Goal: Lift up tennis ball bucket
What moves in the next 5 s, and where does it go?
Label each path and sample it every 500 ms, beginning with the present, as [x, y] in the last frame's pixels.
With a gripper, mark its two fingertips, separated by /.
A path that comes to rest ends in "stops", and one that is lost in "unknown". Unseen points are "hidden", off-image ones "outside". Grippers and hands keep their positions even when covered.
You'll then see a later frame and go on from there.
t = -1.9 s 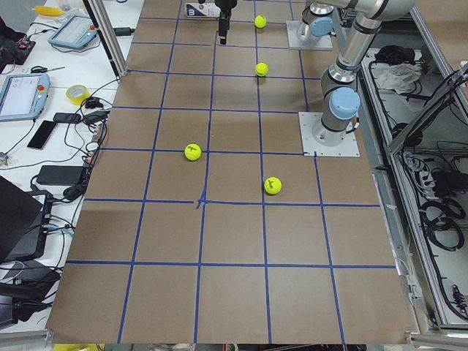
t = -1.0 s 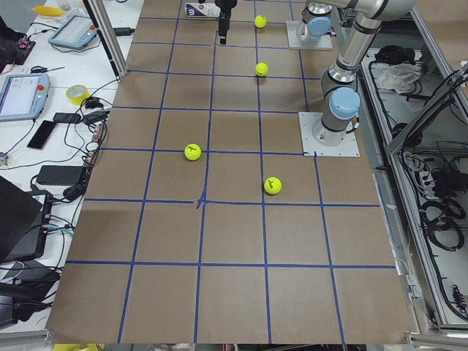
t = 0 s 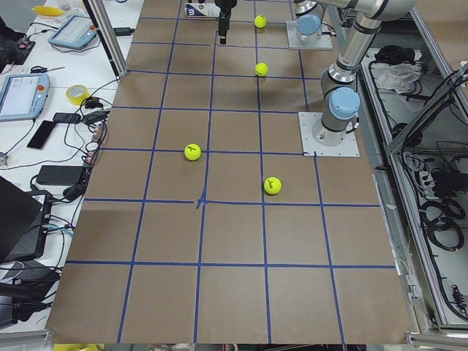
clear tennis ball can with white label: [203, 10] [203, 10] [203, 10] [203, 10] [203, 10] [203, 9] [201, 8] [198, 7] [200, 21] [203, 39] [205, 56]
robot's right gripper: [192, 5]/outside [190, 12]/[192, 3] [190, 16]/[191, 8] [191, 20]/[191, 12] [191, 19]/[191, 12] [190, 18]/[190, 12] [185, 15]/[185, 8] [183, 17]/[182, 10] [184, 32]/[184, 25] [189, 50]/[190, 43] [190, 65]/[188, 58]

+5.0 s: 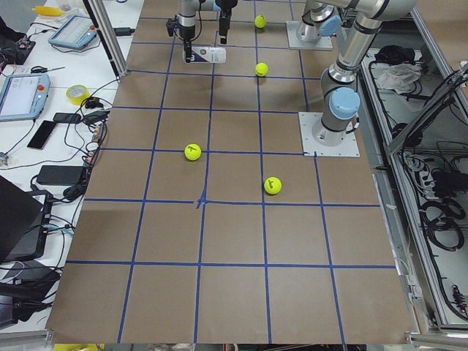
clear tennis ball can with white label: [205, 55] [207, 62] [210, 67] [213, 70] [215, 75] [216, 78] [216, 80] [216, 82] stops
robot's left gripper: [223, 45]/[226, 31] [223, 45]/[226, 31] [223, 45]/[226, 31] [223, 45]/[226, 31] [223, 45]/[226, 31] [223, 45]/[226, 31] [223, 45]/[226, 31] [223, 45]/[226, 31] [223, 45]/[226, 31] [218, 51]/[221, 37] [215, 67]/[218, 52]
robot's right gripper: [189, 64]/[188, 56] [198, 77]/[191, 70] [208, 84]/[198, 78] [214, 85]/[201, 81] [220, 92]/[207, 89] [222, 93]/[208, 92] [223, 95]/[209, 94] [227, 97]/[210, 96] [222, 89]/[204, 87] [211, 70]/[194, 67] [208, 41]/[191, 37]

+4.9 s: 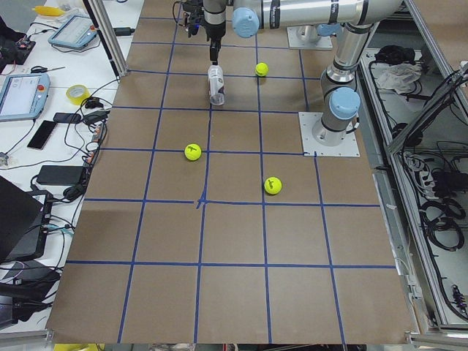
robot's left gripper: [215, 66]/[218, 50] [210, 81]/[213, 63] [204, 93]/[206, 75] [208, 97]/[209, 78] [214, 94]/[213, 76] [214, 96]/[212, 78] [218, 95]/[215, 77] [221, 97]/[217, 79] [224, 96]/[221, 80] [222, 89]/[222, 87] [218, 84]/[217, 82]
robot's right gripper: [208, 43]/[192, 40] [214, 16]/[202, 10] [223, 2]/outside outside outside outside outside stops

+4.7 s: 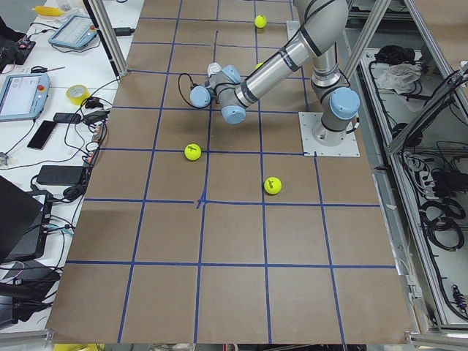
clear tennis ball can with white label: [216, 82] [210, 75] [205, 68] [199, 63] [191, 66] [185, 70] [185, 73] [186, 77] [185, 79] stops
robot's left gripper: [221, 88]/[221, 86] [214, 78]/[213, 76] [210, 55]/[210, 55] [201, 53]/[201, 53] [191, 54]/[191, 54] [189, 53]/[189, 53] [186, 57]/[186, 57] [188, 60]/[188, 60] [191, 62]/[192, 58] [189, 58]/[192, 47] [188, 51]/[191, 39]

